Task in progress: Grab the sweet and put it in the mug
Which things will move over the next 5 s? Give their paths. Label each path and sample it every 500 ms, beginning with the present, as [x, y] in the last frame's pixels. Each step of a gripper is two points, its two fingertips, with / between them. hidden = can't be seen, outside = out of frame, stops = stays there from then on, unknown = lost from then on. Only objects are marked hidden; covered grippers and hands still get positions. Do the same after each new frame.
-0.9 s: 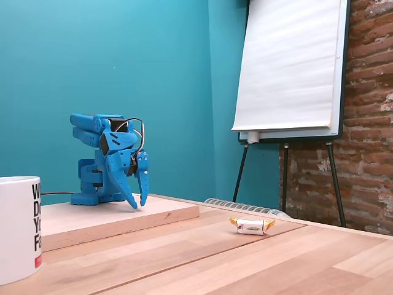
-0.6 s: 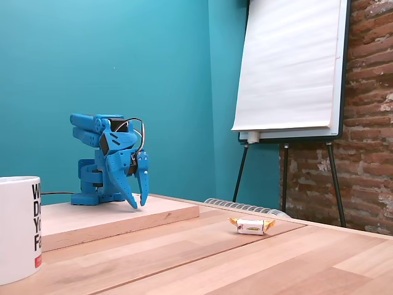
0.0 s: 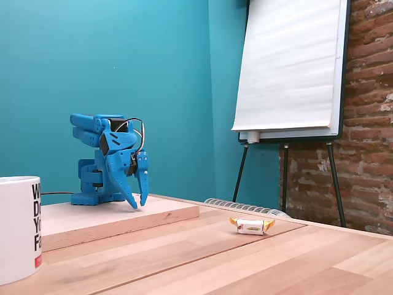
blue robot gripper: [136, 208]/[142, 205] [136, 208]/[142, 205] [135, 209]/[142, 206] [147, 183]/[154, 181] [177, 184]/[183, 182] [205, 188]/[212, 186] [228, 194]/[242, 189] [234, 206]/[254, 199] [234, 214]/[256, 206] [241, 220]/[263, 212] [238, 233]/[261, 224]

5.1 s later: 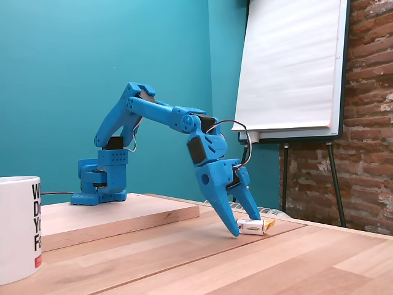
white and yellow wrapped sweet: [251, 226] [251, 226] [252, 213] [184, 78] [61, 102] [12, 166] hidden hidden hidden hidden hidden
blue robot gripper: [237, 236]/[260, 227] [238, 238]/[258, 228] [245, 225]/[256, 216] [182, 93]/[197, 85] [55, 111]/[68, 109] [10, 179]/[26, 176] [12, 172]/[53, 165] [94, 144]/[113, 142] [125, 177]/[137, 175] [149, 204]/[155, 202] [144, 207]/[149, 205]

